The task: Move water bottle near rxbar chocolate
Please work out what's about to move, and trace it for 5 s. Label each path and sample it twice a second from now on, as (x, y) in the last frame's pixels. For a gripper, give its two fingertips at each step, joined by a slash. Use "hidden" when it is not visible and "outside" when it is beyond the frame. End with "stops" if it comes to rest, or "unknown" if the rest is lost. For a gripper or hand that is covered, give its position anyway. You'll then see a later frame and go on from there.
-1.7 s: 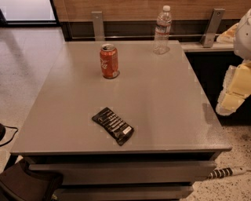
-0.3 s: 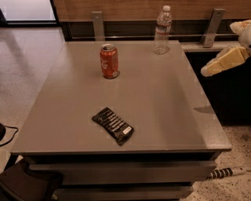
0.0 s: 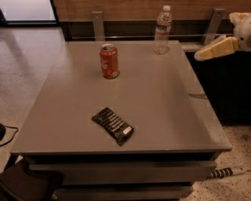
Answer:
robot gripper: (196, 57)/(231, 16) (193, 39)/(231, 8) (190, 33)/(230, 5) (185, 32)/(222, 6) (174, 30)/(208, 9) (165, 31)/(197, 12) (159, 33)/(189, 17) (154, 35)/(182, 22) (153, 33)/(173, 24) (155, 31)/(168, 25) (155, 30)/(166, 26)

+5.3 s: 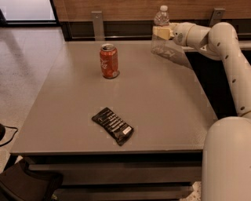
clear plastic water bottle: (160, 31) (161, 31) (169, 27) (176, 28) (182, 32) (176, 48) (165, 70) (157, 77) (151, 81) (145, 84) (142, 86)
robot gripper: (154, 30)/(165, 26) (155, 30)/(166, 25) (162, 27)/(173, 21) (169, 28)/(179, 21) (173, 33)/(184, 25) (167, 50)/(178, 40) (156, 72)/(167, 61) (149, 81)/(159, 68) (142, 85)/(152, 71) (137, 89)/(146, 74) (134, 91)/(142, 77)

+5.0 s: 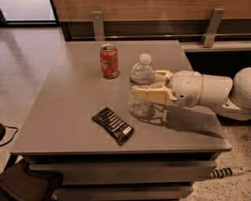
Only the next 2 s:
robot gripper: (134, 91)/(142, 77) (131, 92)/(140, 78) (130, 92)/(138, 78) (128, 93)/(138, 77) (127, 93)/(137, 77)

